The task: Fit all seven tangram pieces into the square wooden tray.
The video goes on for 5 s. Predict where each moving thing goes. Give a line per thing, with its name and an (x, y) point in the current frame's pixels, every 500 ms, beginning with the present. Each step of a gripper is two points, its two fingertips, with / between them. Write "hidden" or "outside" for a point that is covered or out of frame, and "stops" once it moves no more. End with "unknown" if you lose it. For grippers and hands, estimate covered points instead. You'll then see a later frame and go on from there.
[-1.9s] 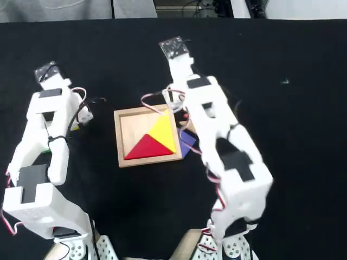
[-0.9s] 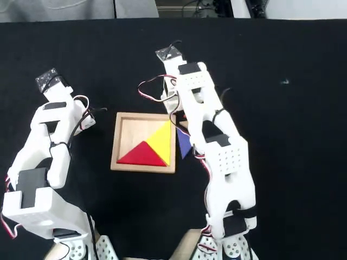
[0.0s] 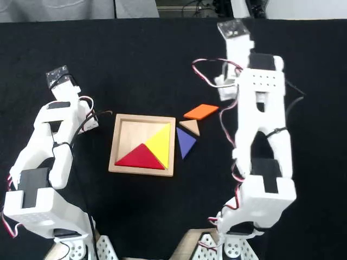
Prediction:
right gripper: (223, 104)/(229, 103) (216, 111)/(221, 109) (216, 116)/(221, 112) (216, 120)/(220, 116) (215, 124)/(218, 118) (209, 124)/(211, 115) (205, 123)/(206, 112) (204, 122)/(205, 111) (204, 121)/(205, 109) (214, 123)/(214, 107) (208, 125)/(210, 108)

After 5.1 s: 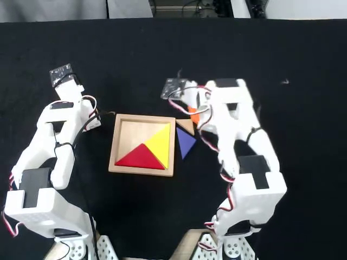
orange parallelogram: (199, 118) hidden (198, 120) (206, 118) hidden hidden hidden hidden hidden (207, 120) (193, 120)
right gripper: (205, 126)/(208, 108) (197, 129)/(200, 112) (198, 127)/(202, 114) (206, 124)/(209, 112) (209, 126)/(212, 113) (210, 132)/(213, 119) (211, 135)/(213, 121) (210, 132)/(212, 118) (209, 128)/(211, 115) (208, 126)/(210, 114) (194, 126)/(195, 114)

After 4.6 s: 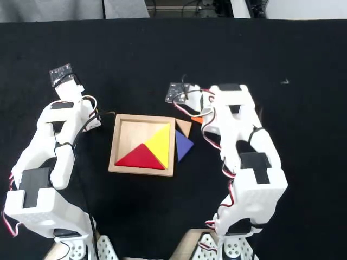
orange parallelogram: (207, 120) (189, 120) (172, 121) (155, 123) (145, 125) (145, 125) (143, 127) (142, 129) (142, 127) stops
left gripper: (72, 132)/(76, 129) (70, 132)/(75, 129) (69, 132)/(74, 129) (68, 132)/(72, 129) (63, 134)/(67, 131) (54, 137)/(59, 134) stops
right gripper: (208, 126)/(209, 114) (190, 126)/(191, 114) (173, 127)/(173, 115) (156, 129)/(156, 117) (147, 131)/(147, 119) (146, 131)/(146, 119) (145, 133)/(145, 121) (143, 135)/(143, 123) (142, 133)/(143, 121) (144, 127)/(144, 116) (139, 126)/(140, 118)

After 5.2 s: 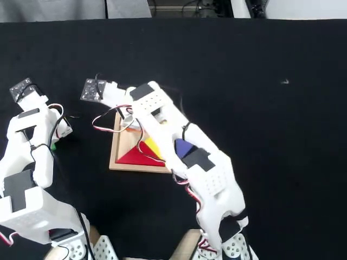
orange parallelogram: (143, 127) (148, 126) (153, 126) hidden hidden hidden (156, 124) stops
right gripper: (135, 127)/(137, 120) (141, 123)/(143, 117) (147, 119)/(149, 113) (144, 129)/(146, 124) (150, 128)/(152, 123) (151, 123)/(153, 117) (150, 117)/(152, 112) (143, 121)/(145, 115) (144, 119)/(147, 114) (146, 126)/(148, 120) (151, 118)/(153, 113)

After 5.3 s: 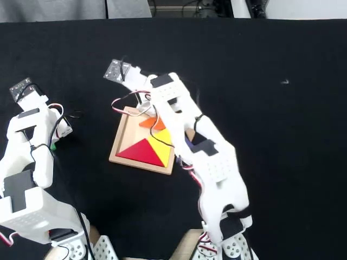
square wooden tray: (147, 141) (147, 148) (149, 153) stops
large red triangle: (142, 153) (145, 161) (148, 167) stops
orange parallelogram: (156, 124) (154, 129) (152, 134) stops
right gripper: (149, 115)/(151, 109) (141, 118)/(143, 112) (153, 105)/(156, 100) (202, 77)/(207, 74) (220, 78)/(226, 75) (225, 120)/(231, 116) (210, 144)/(216, 141) (199, 151)/(207, 146) (188, 154)/(198, 147) (180, 154)/(192, 145) (180, 154)/(193, 145)

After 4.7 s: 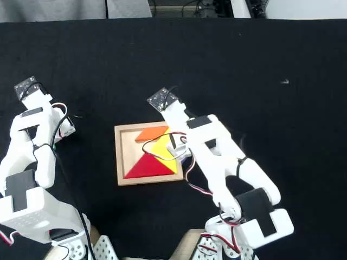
purple triangle: (185, 147) (186, 147) (196, 145) (199, 145) stops
left gripper: (55, 138)/(59, 134) (55, 138)/(59, 134) (55, 138)/(59, 134) (55, 138)/(62, 134) (55, 138)/(65, 132) (40, 138)/(58, 136) (32, 137)/(57, 134) (44, 133)/(73, 123) (45, 132)/(73, 120) (44, 128)/(69, 119) (43, 126)/(67, 121)
right gripper: (178, 154)/(191, 145) (181, 153)/(194, 145) (199, 147)/(209, 141) (201, 140)/(209, 136) (197, 134)/(204, 130) (201, 132)/(208, 129) (205, 132)/(211, 128) stops

